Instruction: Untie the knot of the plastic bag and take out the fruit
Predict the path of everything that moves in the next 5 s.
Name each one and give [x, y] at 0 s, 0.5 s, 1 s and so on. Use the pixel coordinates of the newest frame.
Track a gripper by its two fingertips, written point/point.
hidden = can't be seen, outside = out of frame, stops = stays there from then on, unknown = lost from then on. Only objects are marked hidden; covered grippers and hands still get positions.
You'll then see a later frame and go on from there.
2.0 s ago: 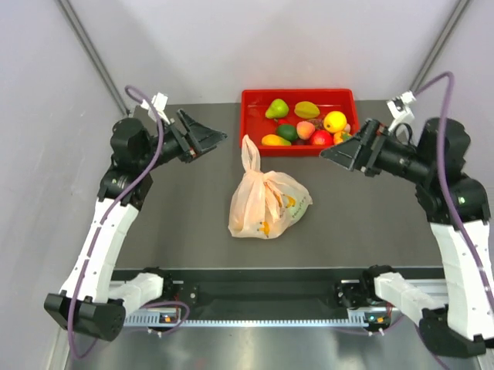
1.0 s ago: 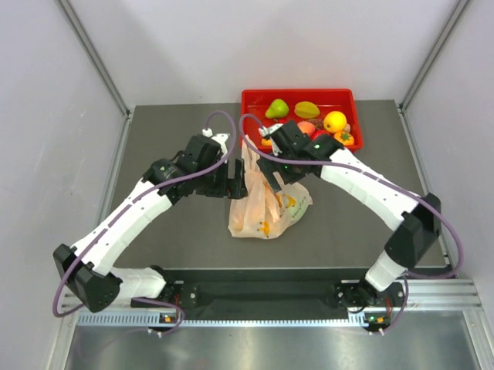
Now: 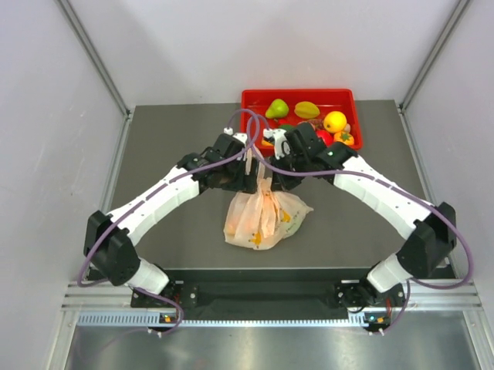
robot's left gripper: [231, 185]/[255, 189] [243, 185]/[243, 185] [204, 175]/[204, 175] [208, 173]/[208, 173] [210, 173]/[210, 173] [202, 167]/[202, 167] [212, 138]/[219, 137] [238, 164]/[260, 171] [248, 172]/[269, 188] [252, 174]/[265, 197] [260, 186]/[267, 203]
robot's right gripper: [271, 189]/[271, 189] [277, 194]/[277, 194] [317, 186]/[317, 186] [296, 176]/[324, 169] [256, 200]/[277, 184] [292, 193]/[292, 193] [310, 183]/[310, 183] [307, 186]/[307, 186] stops

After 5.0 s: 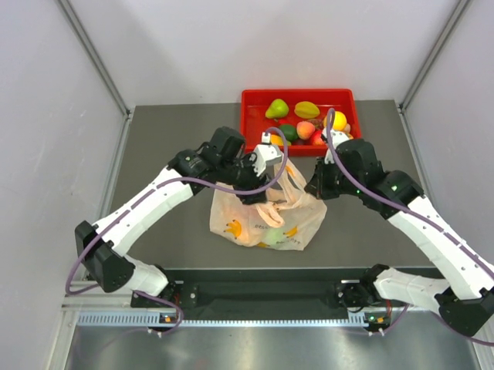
robot's left gripper: [261, 188]/[266, 200] [254, 182]/[261, 195] [261, 183]/[269, 202] [258, 202]/[259, 203] [241, 191]/[241, 191] [247, 187]/[257, 199] [258, 182]/[266, 193] [265, 177]/[272, 187] [264, 189]/[269, 199] [261, 197]/[261, 197] [252, 156]/[252, 156]
robot's right gripper: [306, 188]/[306, 188] [304, 188]/[304, 188] [304, 188]/[304, 188] [304, 187]/[304, 187] [303, 186]/[303, 186] [304, 192]/[304, 192] [307, 197]/[307, 197] [308, 197]/[308, 197] stops

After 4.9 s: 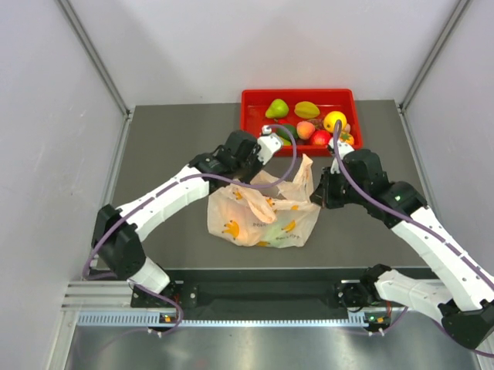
peach-colored plastic bag: [264, 207] [264, 207] [264, 208] [264, 209] [264, 209] [263, 194] [262, 184] [264, 187] [265, 187] [263, 187] [261, 189]
red dragon fruit: hidden [259, 207] [259, 207] [259, 207] [259, 207] [261, 205] [253, 185] stops
round green fruit: [275, 235] [275, 235] [275, 235] [275, 235] [275, 235] hidden [272, 175] [273, 179] stops
robot's left gripper: [254, 171]/[254, 171] [247, 125]/[247, 125] [249, 147]/[267, 170] [259, 166]/[271, 187] [263, 182]/[264, 184] [253, 154]/[253, 154] [245, 141]/[245, 141] [255, 179]/[255, 179] [259, 170]/[259, 170] [258, 174]/[258, 174] [253, 165]/[253, 165]
robot's right gripper: [311, 198]/[311, 198] [314, 196]/[314, 196] [312, 199]/[313, 199] [312, 199]/[313, 199] [312, 200]/[313, 200] [312, 197]/[314, 197] [304, 183]/[320, 185] [314, 192]/[337, 192] [303, 203]/[303, 203] [271, 208]/[289, 197] [241, 240]/[241, 240]

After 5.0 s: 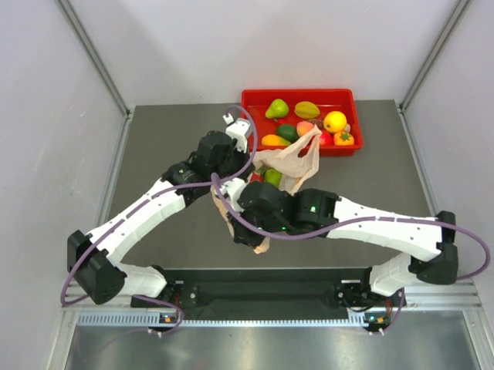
peach-colored plastic bag: [261, 189] [261, 189] [256, 187] [254, 185] [250, 188] [248, 192] [249, 199] [250, 206] [252, 202] [254, 197] [256, 197]
oval yellow-orange fruit: hidden hidden [259, 204] hidden [259, 206] [259, 205] [260, 208] [260, 211] [258, 211] [264, 197] [314, 136]
robot's left gripper: [253, 167]/[253, 167] [250, 171]/[250, 171] [238, 162]/[238, 162] [230, 162]/[230, 162] [222, 172]/[222, 172] [216, 183]/[216, 183] [215, 193]/[215, 193] [215, 195]/[215, 195] [216, 196]/[216, 196] [222, 184]/[222, 184] [224, 186]/[224, 186]
robot's right gripper: [235, 240]/[235, 240] [203, 265]/[217, 239] [253, 203]/[279, 188] [239, 201]/[261, 194] [234, 201]/[259, 195] [241, 189]/[267, 187] [257, 211]/[282, 207] [265, 217]/[279, 212] [255, 219]/[270, 210] [262, 213]/[271, 201] [310, 128]/[328, 128]

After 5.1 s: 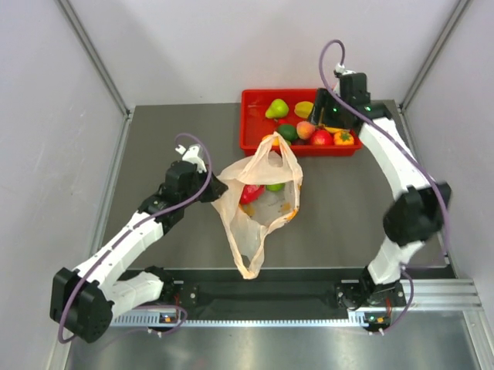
peach-colored plastic bag: [257, 197] [257, 197] [257, 196] [255, 196] [252, 196] [247, 194] [246, 193] [249, 192] [253, 192] [258, 191] [257, 188]
oval yellow-orange fruit: [327, 119] [312, 116] [300, 116] stops
red dragon fruit: [250, 190] [250, 190] [250, 190] [250, 190] [250, 190] [247, 190] [245, 188] [251, 192] [256, 199] [263, 201] [300, 185]
robot's left gripper: [227, 187]/[227, 187] [234, 181]/[234, 181] [235, 177]/[235, 177] [230, 177]/[230, 177] [226, 174]/[226, 174] [220, 179]/[220, 179] [217, 188]/[217, 188] [216, 190]/[216, 190] [221, 189]/[221, 189] [227, 189]/[227, 189] [224, 186]/[224, 186]
robot's right gripper: [310, 120]/[328, 123] [302, 119]/[323, 124] [312, 108]/[339, 112] [267, 190]/[288, 180] [240, 198]/[268, 195] [231, 189]/[257, 192] [234, 182]/[256, 185] [248, 199]/[265, 196] [250, 206]/[265, 199] [265, 199]/[281, 189] [303, 179]/[321, 167]

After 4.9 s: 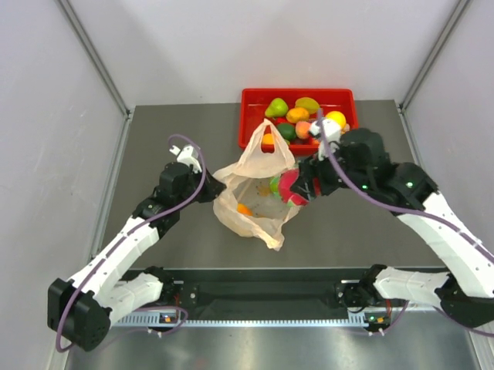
red dragon fruit: [293, 187] [345, 168] [329, 201] [327, 203] [327, 203] [330, 205] [341, 207] [333, 177] [324, 138] [313, 119] [301, 120]
round green fruit: [278, 186] [278, 186] [277, 186] [276, 185] [274, 185] [265, 182] stops
pink peach: [304, 129] [304, 129] [304, 129] [304, 129] [304, 129] [304, 129] [304, 129] [304, 129] [304, 129] [295, 130] [283, 130]
robot's left gripper: [225, 185]/[225, 185] [219, 186]/[219, 186] [219, 181]/[219, 181] [221, 179]/[221, 179] [220, 177]/[220, 177] [217, 176]/[217, 176] [216, 176]/[216, 176] [215, 176]/[215, 176] [215, 177]/[215, 177] [217, 175]/[217, 175] [219, 173]/[219, 173]
robot's right gripper: [294, 185]/[311, 174] [340, 130]/[361, 126] [344, 111]/[344, 111] [327, 177]/[354, 178] [312, 197]/[336, 189] [314, 198]/[338, 188] [325, 199]/[351, 194] [325, 200]/[349, 196] [310, 123]/[336, 123] [306, 103]/[325, 114] [322, 69]/[343, 81]

